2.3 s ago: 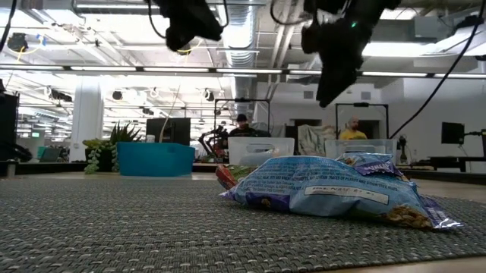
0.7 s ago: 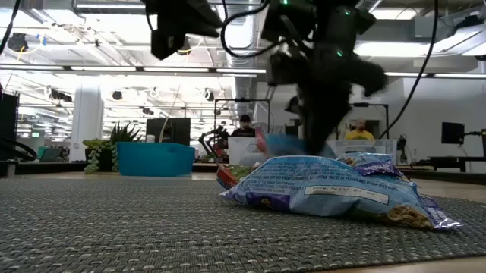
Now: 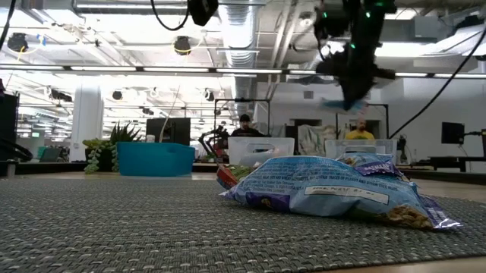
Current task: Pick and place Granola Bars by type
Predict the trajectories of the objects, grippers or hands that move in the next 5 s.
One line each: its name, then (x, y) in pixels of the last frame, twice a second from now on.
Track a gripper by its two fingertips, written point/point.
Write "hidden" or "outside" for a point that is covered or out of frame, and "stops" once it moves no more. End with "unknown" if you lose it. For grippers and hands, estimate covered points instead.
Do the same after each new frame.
blue and red granola bar: (344, 105) (354, 144) hidden hidden hidden hidden hidden hidden hidden hidden hidden
green and red granola bar: (245, 177) (245, 177) (245, 177) (245, 177) (245, 177) (245, 177) (245, 177) (246, 176) (261, 162) (277, 103) (291, 30)
blue and purple granola packet: (366, 169) (366, 169) (366, 169) (366, 169) (366, 169) (366, 169) (366, 169) (366, 169) (373, 170) (377, 171) (377, 171)
robot's left gripper: outside outside (230, 4)/outside (201, 44)/(204, 35) (224, 136)/(249, 115) (227, 173)/(257, 155) (234, 168)/(260, 154) (246, 178)/(273, 164) (254, 186)/(276, 180) (289, 113)/(293, 111) (298, 36)/(301, 33)
robot's right gripper: (349, 112)/(351, 112) (355, 125)/(361, 125) (328, 110)/(337, 114) (330, 72)/(332, 82) (364, 18)/(355, 36) (363, 17)/(352, 34) (357, 13)/(347, 30) (355, 12)/(344, 29) (352, 9)/(341, 26) (357, 9)/(347, 28) (333, 2)/(328, 30)

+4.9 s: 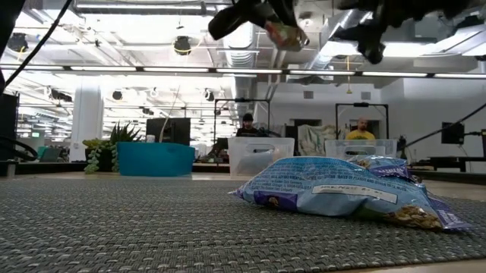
green and red granola bar: (286, 35) (308, 12) (314, 9) (317, 18) (326, 65) (344, 121) (358, 127) (367, 142) (374, 155) stops
robot's left gripper: (294, 43)/(297, 40) (316, 18)/(319, 15) (321, 15)/(323, 12) (317, 22)/(323, 16) (307, 39)/(330, 14) (322, 24)/outside (324, 21)/outside (325, 18)/outside (274, 58)/(290, 30) (216, 45)/(219, 24) (156, 26)/(150, 1)
robot's right gripper: (338, 10)/(334, 35) (319, 2)/(313, 29) (317, 2)/(313, 23) (315, 10)/(313, 17) (316, 49)/(316, 55) (345, 113)/(348, 115) (358, 111)/(362, 112) (348, 112)/(360, 117) (349, 95)/(355, 110) (389, 107)/(403, 125) (361, 137)/(391, 149)

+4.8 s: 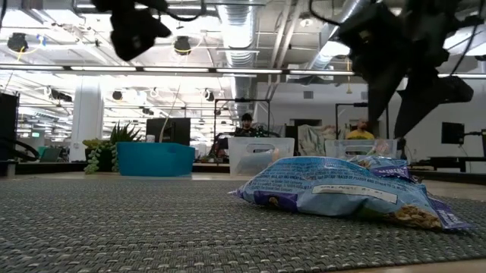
blue and purple granola packet: (377, 171) (377, 171) (377, 171) (362, 160) (280, 81) (223, 25) (219, 22) (219, 26) (199, 69) (171, 110) hidden
robot's left gripper: (171, 33)/(168, 10) (145, 17)/outside (140, 16)/outside (140, 16)/outside (164, 33)/(163, 9) (188, 40)/(191, 19) (211, 27)/(213, 6) (214, 33)/(216, 26) (208, 52)/(208, 51) (174, 94)/(174, 94) (161, 104)/(164, 103)
robot's right gripper: (374, 122)/(398, 137) (363, 164)/(397, 170) (363, 192)/(396, 192) (365, 185)/(377, 185) (255, 69)/(259, 73) (213, 28)/(217, 32) (211, 32)/(214, 36) (210, 31)/(213, 35) (213, 36)/(220, 44) (240, 34)/(254, 44) (246, 31)/(257, 39)

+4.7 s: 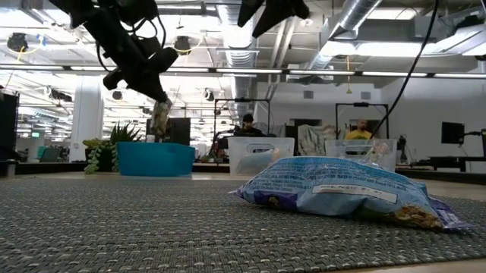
blue and purple granola packet: hidden hidden hidden hidden hidden (357, 178) (324, 148) (246, 77) (200, 31) (194, 21) (192, 21)
robot's left gripper: (164, 101)/(164, 100) (160, 104)/(168, 102) (174, 21)/(174, 7) outside outside outside outside (147, 34)/(148, 20) (180, 33)/(180, 10) (190, 43)/(192, 18) (197, 39)/(198, 18)
robot's right gripper: (242, 28)/(255, 37) (246, 29)/(257, 38) (289, 50)/(304, 66) (318, 106)/(343, 120) (320, 120)/(346, 136) (344, 184)/(363, 187) (333, 183)/(338, 184) (230, 69)/(234, 73) (193, 29)/(196, 33) (190, 22)/(193, 26) (188, 18)/(190, 22)

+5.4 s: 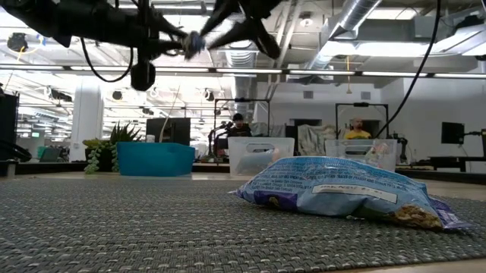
blue and purple granola packet: (193, 45) (179, 98) hidden hidden hidden hidden hidden hidden hidden hidden hidden
blue and purple granola packet: (345, 192) (345, 192) (345, 192) (345, 192) (345, 192) (346, 192) (346, 192) (304, 158) (213, 89) (168, 55) (161, 39)
robot's left gripper: (197, 42)/(197, 40) (181, 92)/(182, 91) (161, 118)/(167, 115) (163, 111)/(172, 103) (169, 17)/outside outside outside outside (139, 10)/outside (135, 41)/(139, 20) (149, 48)/(155, 30)
robot's right gripper: (201, 39)/(208, 48) (245, 72)/(256, 80) (256, 73)/(267, 81) (260, 42)/(271, 54) (313, 11)/(322, 31) (335, 110)/(342, 126) (351, 181)/(358, 192) (330, 193)/(333, 196) (188, 71)/(190, 74) (159, 51)/(161, 53) (151, 33)/(152, 35)

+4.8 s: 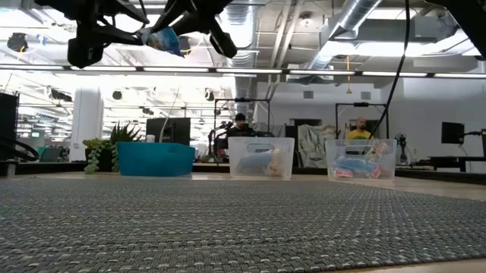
blue and purple granola packet: (162, 40) (159, 38) (166, 60) (164, 97) hidden hidden hidden hidden hidden hidden hidden
robot's left gripper: (144, 44)/(149, 25) (160, 44)/(164, 31) (162, 60)/(163, 58) (159, 81)/(162, 78) (161, 90)/(169, 84) (171, 81)/(178, 72) (196, 9)/outside outside outside outside outside
robot's right gripper: (153, 36)/(154, 37) (149, 32)/(150, 33) (176, 60)/(183, 67) (211, 60)/(224, 69) (237, 42)/(249, 49) (294, 21)/(296, 30) (389, 13)/(381, 31) (414, 14)/(401, 32) (431, 10)/(418, 24) (435, 41)/(421, 52) (433, 45)/(420, 56)

